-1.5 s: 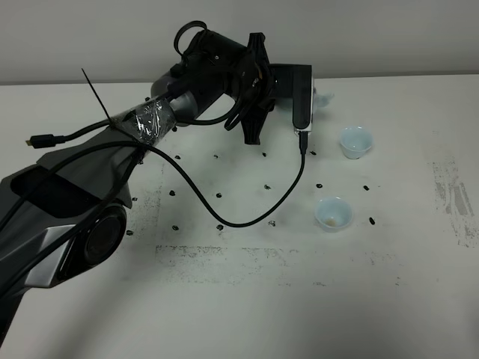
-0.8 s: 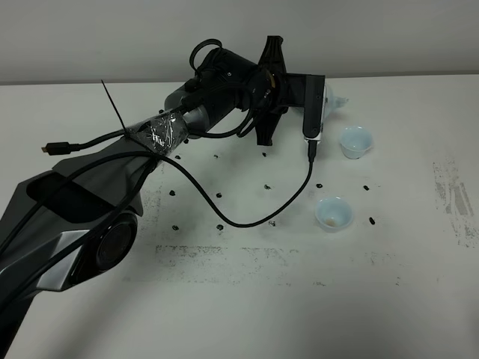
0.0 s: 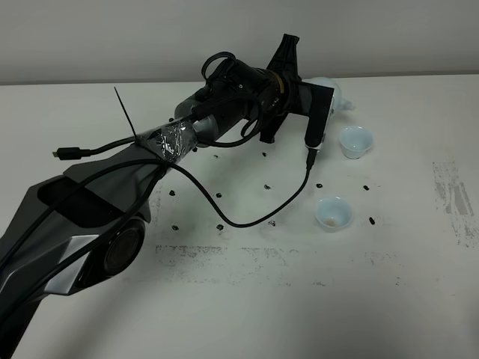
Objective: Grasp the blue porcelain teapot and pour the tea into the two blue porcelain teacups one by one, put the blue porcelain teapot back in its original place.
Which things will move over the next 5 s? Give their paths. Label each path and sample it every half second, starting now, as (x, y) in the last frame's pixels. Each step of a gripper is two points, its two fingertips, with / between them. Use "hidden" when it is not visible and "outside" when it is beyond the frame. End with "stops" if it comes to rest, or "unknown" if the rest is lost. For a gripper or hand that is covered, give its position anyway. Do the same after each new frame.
pale blue porcelain teapot: (320, 98) (322, 98) (324, 98) (326, 99) (332, 96) (339, 93) (339, 93) (336, 95) stops
black robot gripper: (299, 89)/(297, 96) (302, 88)/(299, 95) (305, 88)/(302, 94) (308, 87)/(304, 93) (315, 84)/(310, 90) (321, 81)/(316, 87) stops

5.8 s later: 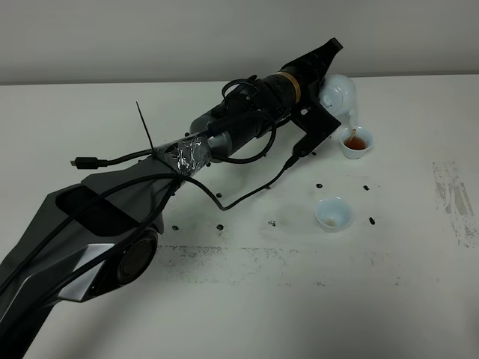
pale blue porcelain teapot: (335, 95) (334, 95) (334, 95) (334, 95) (334, 95) (333, 95) (334, 94) (335, 94) (344, 90) (332, 89) (287, 99)
black robot gripper: (320, 82)/(314, 87) (320, 82)/(314, 87) (320, 82)/(314, 87) (320, 82)/(314, 87) (320, 82)/(314, 87) (319, 82)/(313, 87) (319, 81)/(313, 86) (320, 81)/(314, 86) (324, 82)/(321, 88) (309, 91)/(312, 98) (267, 109)/(273, 114)

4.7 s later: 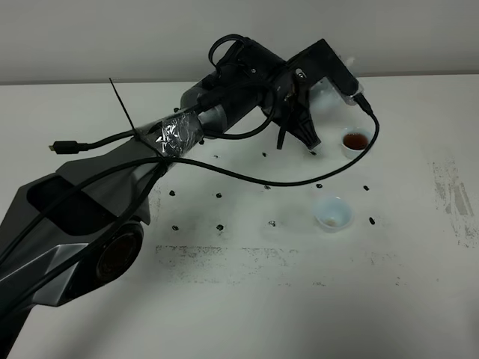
pale blue porcelain teapot: (319, 90) (265, 106) (276, 122) (287, 126) (298, 107) (299, 115) (291, 133) (283, 151) (280, 164) (291, 161) (302, 157)
black robot gripper: (296, 97)/(302, 103) (247, 117)/(253, 122) (256, 133)/(263, 138) (266, 137)/(273, 142) (275, 118)/(282, 124) (274, 124)/(281, 129) (267, 133)/(269, 139) (260, 142)/(258, 149) (258, 148)/(253, 155) (270, 144)/(265, 150) (283, 139)/(277, 145)

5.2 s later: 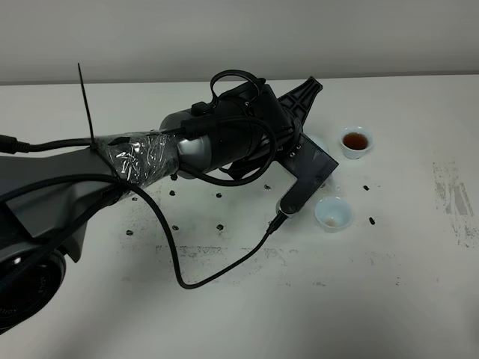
pale blue porcelain teapot: (305, 156) (304, 156) (302, 158) (301, 159) (309, 159) (317, 156) (317, 156) (318, 155) (319, 153) (321, 152) (324, 151)
black robot gripper: (287, 138)/(281, 144) (287, 137)/(281, 142) (288, 137)/(281, 142) (289, 138)/(281, 142) (298, 136)/(290, 140) (306, 135)/(298, 138) (308, 133)/(299, 136) (309, 132)/(301, 135) (311, 131)/(303, 133) (313, 129)/(305, 132) (315, 128)/(307, 131)

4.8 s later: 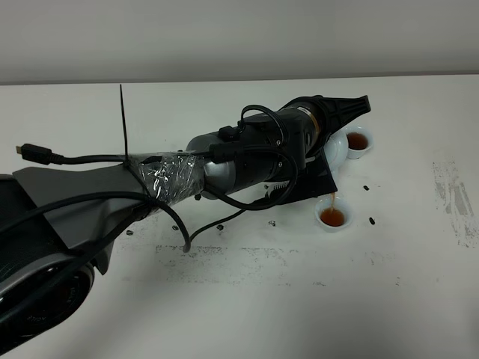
pale blue porcelain teapot: (323, 151) (325, 150) (328, 150) (328, 150) (329, 150) (333, 148) (320, 128) (273, 78) (233, 119) (213, 164) (213, 192)
black robot gripper: (314, 129)/(306, 131) (317, 128)/(309, 130) (320, 128)/(311, 130) (320, 128)/(312, 130) (320, 128)/(312, 130) (322, 128)/(314, 131) (301, 118)/(298, 124) (245, 92)/(252, 98) (208, 135)/(216, 141) (191, 182)/(199, 186) (191, 210)/(199, 214)

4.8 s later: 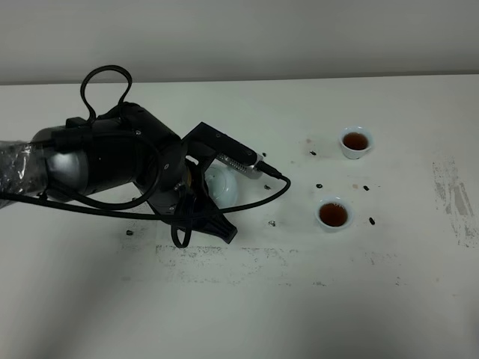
pale blue porcelain teapot: (213, 188) (215, 198) (214, 209) (216, 209) stops
black robot gripper: (191, 206)/(198, 210) (192, 216)/(200, 220) (192, 226)/(199, 230) (194, 226)/(201, 231) (193, 227)/(202, 232) (187, 225)/(206, 237) (158, 221)/(187, 237) (116, 215)/(153, 233) (67, 211)/(108, 229) outside outside

